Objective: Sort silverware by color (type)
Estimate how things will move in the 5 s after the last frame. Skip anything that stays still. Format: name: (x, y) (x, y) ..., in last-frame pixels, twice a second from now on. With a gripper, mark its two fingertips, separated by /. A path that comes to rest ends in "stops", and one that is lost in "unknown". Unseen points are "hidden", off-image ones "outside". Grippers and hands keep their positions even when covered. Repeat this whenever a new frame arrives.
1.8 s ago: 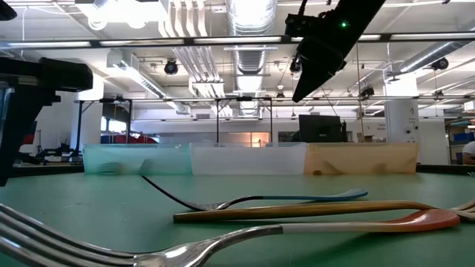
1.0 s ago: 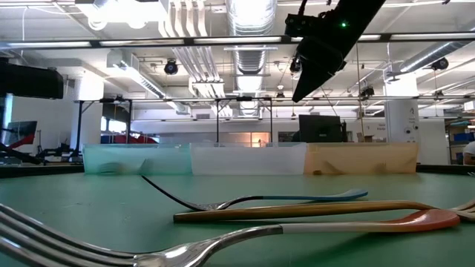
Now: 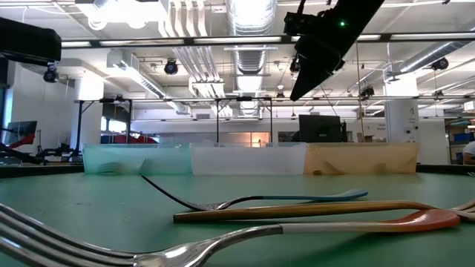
teal-handled fork: hidden hidden hidden hidden hidden hidden hidden hidden (119, 59) (157, 27) (182, 7)
robot's left gripper: outside outside outside outside outside outside outside outside (21, 79)/(21, 79) outside outside

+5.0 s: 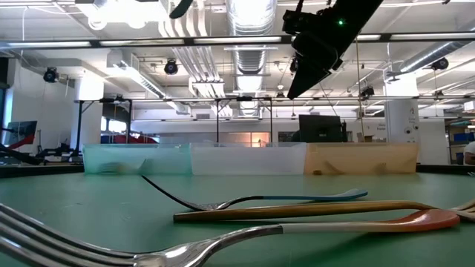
teal-handled fork: (182, 7) hidden (186, 1) (187, 21) (200, 30) (229, 42) (232, 68) (281, 102) (330, 136) (302, 157) (280, 174)
robot's left gripper: outside outside outside outside (201, 26)/(201, 26) (227, 45)/(227, 45) (233, 65)/(233, 65) (310, 84)/(310, 84) (311, 69)/(311, 69) (266, 97)/(266, 97) (213, 3)/(213, 3)
robot's right gripper: (291, 98)/(294, 96) (284, 93)/(288, 92) (281, 81)/(283, 81) (311, 15)/(314, 20) (295, 11)/(297, 20) (304, 38)/(306, 44) (319, 29)/(321, 36) (328, 27)/(329, 34) (334, 32)/(335, 39) (348, 42)/(348, 46) (328, 97)/(328, 95)

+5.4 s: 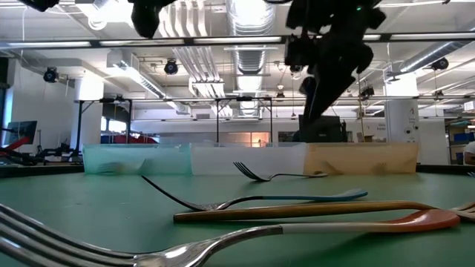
teal-handled fork: (280, 174) (279, 174) (278, 174) (286, 166) (305, 145) (325, 123) (339, 133) (343, 168) stops
blue-handled fork: (255, 197) (255, 197) (255, 197) (255, 197) (255, 197) (255, 197) (255, 197) (255, 197) (255, 197) (249, 197) (234, 198)
robot's right gripper: (313, 119)/(306, 124) (313, 175)/(300, 175) (284, 163)/(275, 162) (282, 182)/(278, 181) (287, 150)/(287, 150) (318, 95)/(317, 95) (336, 120)/(336, 120) (334, 115)/(335, 114) (380, 108)/(380, 114) (383, 104)/(374, 110) (333, 143)/(319, 145)

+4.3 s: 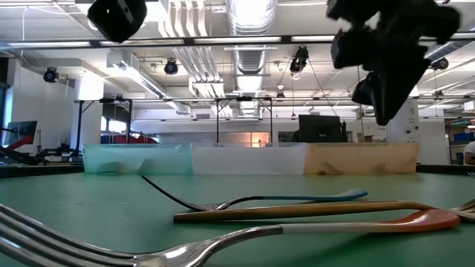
blue-handled fork: (255, 197) (240, 198) (225, 198) (219, 198) (219, 198) (256, 192) (290, 108) (319, 93) (334, 106) (346, 149) (350, 168)
robot's right gripper: (389, 116)/(385, 122) (362, 125)/(348, 129) (331, 197)/(309, 195) (269, 168)/(251, 167) (259, 232)/(246, 224) (272, 204)/(272, 204) (294, 106)/(294, 106) (325, 90)/(325, 90) (336, 106)/(336, 106) (346, 113)/(347, 112) (369, 109)/(373, 117)

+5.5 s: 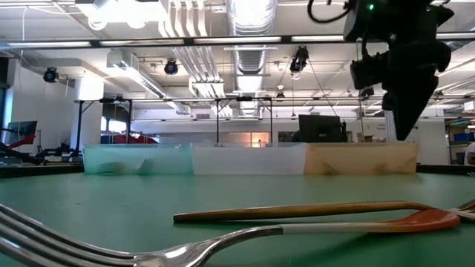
robot's right gripper: (403, 133)/(402, 137) (370, 126)/(370, 129) (421, 114)/(419, 123) outside outside outside outside outside outside outside outside

